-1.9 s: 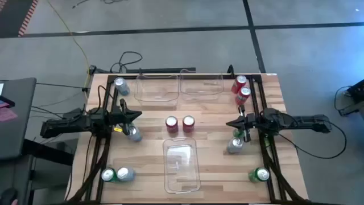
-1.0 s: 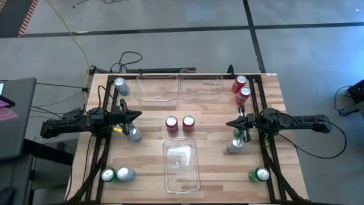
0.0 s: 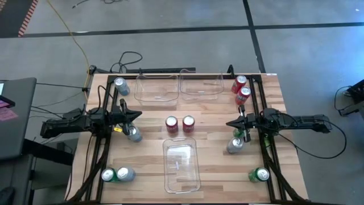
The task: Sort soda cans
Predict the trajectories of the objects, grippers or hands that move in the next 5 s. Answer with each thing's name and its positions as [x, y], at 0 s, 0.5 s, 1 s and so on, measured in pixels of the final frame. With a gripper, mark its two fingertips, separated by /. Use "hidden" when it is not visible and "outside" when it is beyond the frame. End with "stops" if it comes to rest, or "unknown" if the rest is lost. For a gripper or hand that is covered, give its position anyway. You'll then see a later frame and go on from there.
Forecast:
robot's left gripper: [143, 113]/[143, 113] [143, 113]/[143, 113] [142, 112]/[142, 112] [136, 99]/[136, 99] [133, 95]/[133, 95] [130, 92]/[130, 92] [128, 87]/[131, 90] [121, 79]/[129, 83] [117, 81]/[125, 85] [115, 79]/[124, 83] [121, 87]/[132, 90]
robot's right gripper: [226, 125]/[226, 124] [226, 124]/[226, 124] [237, 106]/[237, 106] [237, 91]/[237, 91] [242, 85]/[242, 84] [244, 84]/[245, 83] [241, 92]/[244, 85] [237, 88]/[241, 81] [228, 90]/[234, 81] [225, 90]/[232, 81] [224, 91]/[230, 83]

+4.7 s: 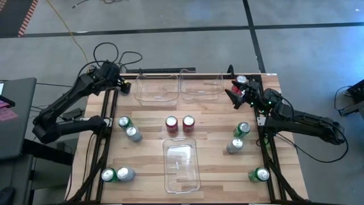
robot's left gripper: [115, 80]/[126, 84] [124, 89]/[135, 92] [120, 76]/[132, 79] [114, 78]/[127, 80] [115, 77]/[127, 80] [113, 77]/[127, 77] [113, 83]/[127, 79] [115, 87]/[127, 82] [114, 86]/[126, 81] [116, 86]/[125, 82] [116, 82]/[126, 79]

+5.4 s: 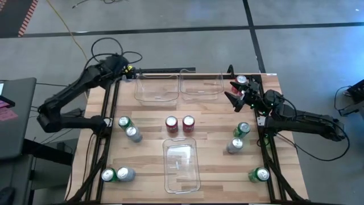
silver soda can: [122, 75] [137, 78] [145, 82] [147, 86] stops
robot's left gripper: [117, 70]/[129, 70] [135, 71]/[146, 75] [140, 76]/[150, 80] [142, 80]/[152, 83] [141, 80]/[153, 83] [140, 73]/[153, 77] [136, 86]/[145, 97] [140, 108]/[146, 120] [138, 121]/[141, 135] [136, 130]/[137, 144] [134, 125]/[135, 139]

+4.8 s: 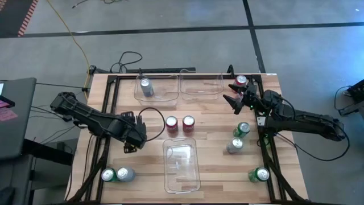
silver soda can: hidden hidden hidden hidden hidden [150, 97] [149, 91] [146, 92] [144, 94] [142, 96] [143, 97]
robot's left gripper: [133, 125]/[135, 139] [130, 125]/[132, 138] [132, 126]/[133, 139] [134, 125]/[136, 137] [142, 113]/[146, 124] [141, 89]/[148, 99] [141, 85]/[149, 94] [142, 84]/[150, 92] [137, 90]/[145, 98] [137, 92]/[146, 100] [135, 90]/[144, 99]

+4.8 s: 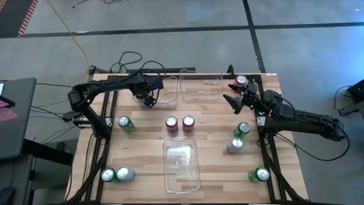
silver soda can: [235, 145] [235, 145] [235, 145] [235, 145] [235, 145] [234, 146] [233, 147] [231, 146] [217, 130] [201, 108] [178, 93]
robot's left gripper: [137, 92]/[146, 100] [138, 83]/[146, 94] [145, 78]/[153, 90] [160, 88]/[166, 102] [165, 92]/[172, 106] [165, 94]/[171, 108] [164, 90]/[171, 104] [159, 85]/[167, 98] [145, 80]/[154, 93] [145, 82]/[153, 95] [139, 82]/[149, 93]
robot's right gripper: [223, 95]/[229, 85] [223, 95]/[229, 86] [224, 116]/[225, 104] [227, 139]/[227, 126] [232, 148]/[238, 135] [235, 151]/[242, 138] [233, 153]/[238, 139] [231, 151]/[234, 140] [219, 133]/[221, 122] [202, 110]/[205, 99] [179, 92]/[182, 81]

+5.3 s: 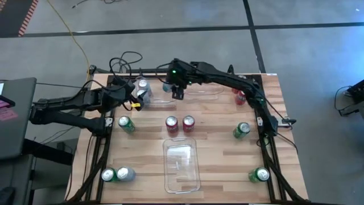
silver soda can: [169, 85] [167, 85] [168, 89] [168, 94] [165, 95] stops
robot's left gripper: [137, 80]/[147, 90] [134, 77]/[145, 87] [146, 84]/[155, 94] [147, 84]/[156, 93] [147, 83]/[155, 93] [148, 84]/[156, 94] [151, 83]/[159, 94] [151, 83]/[159, 93] [148, 86]/[156, 96] [151, 83]/[159, 93] [154, 83]/[162, 93]
robot's right gripper: [171, 88]/[173, 77] [170, 87]/[171, 77] [170, 90]/[172, 80] [171, 97]/[172, 88] [170, 98]/[171, 86] [169, 98]/[170, 85] [171, 90]/[173, 78] [181, 78]/[184, 69] [179, 78]/[180, 74] [188, 85]/[188, 82] [197, 91]/[198, 88]

